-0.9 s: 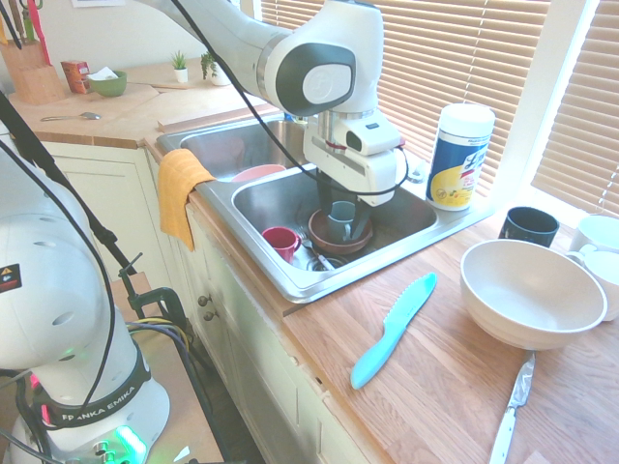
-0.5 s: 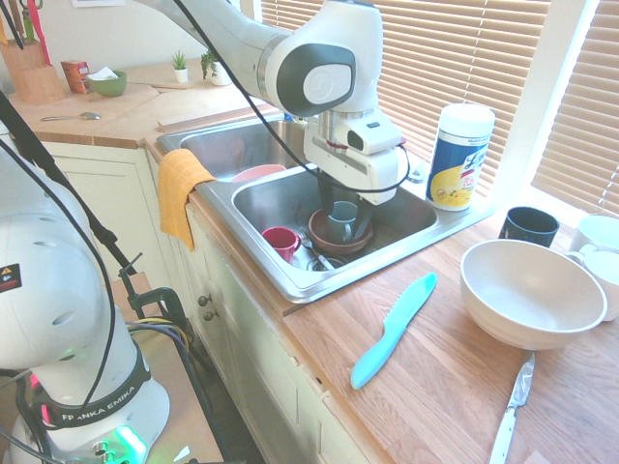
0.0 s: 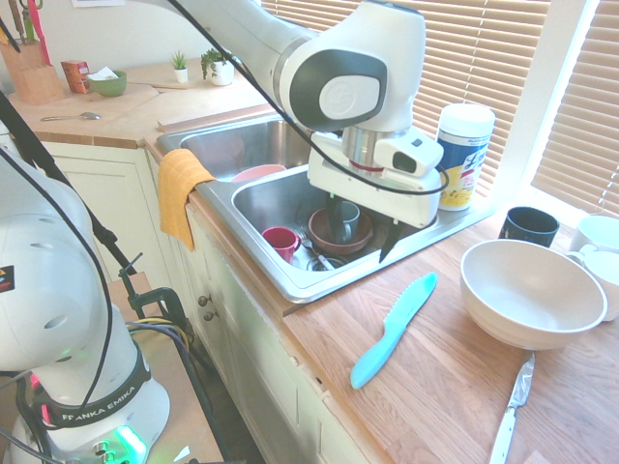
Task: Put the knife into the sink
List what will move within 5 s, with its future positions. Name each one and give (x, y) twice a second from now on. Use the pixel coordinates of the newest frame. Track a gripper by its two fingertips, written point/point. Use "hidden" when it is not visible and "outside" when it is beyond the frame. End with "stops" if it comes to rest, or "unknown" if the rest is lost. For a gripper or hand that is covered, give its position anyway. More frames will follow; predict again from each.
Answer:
turquoise plastic knife: (393, 330) (393, 330) (393, 330) (393, 330) (389, 331) (380, 332) (382, 327) (395, 276) (381, 253) (360, 238) (343, 228)
gripper: (387, 269)/(342, 250) (402, 326)/(352, 305) (408, 342)/(359, 321) (408, 342)/(360, 321) (403, 340)/(364, 323) (390, 333)/(377, 328) (388, 326)/(380, 323) (403, 274)/(394, 271) (377, 193)/(371, 190) (344, 191)/(340, 188) (335, 232)/(332, 229)

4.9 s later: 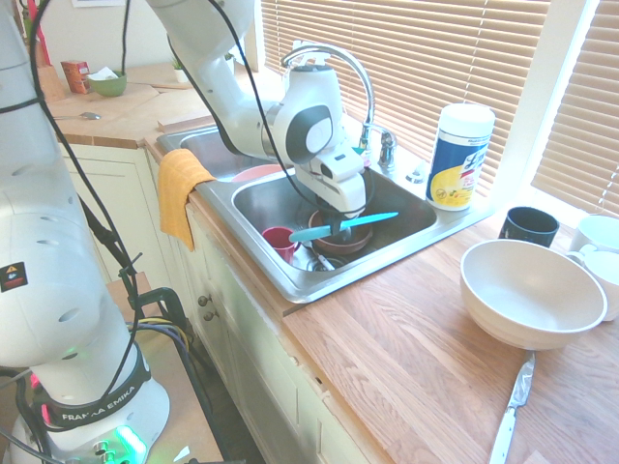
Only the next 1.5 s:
turquoise plastic knife: (341, 225) (349, 248) (352, 260) hidden
gripper: (335, 227)/(331, 224) (342, 256)/(339, 253) (341, 259)/(338, 256) (347, 230)/(343, 226)

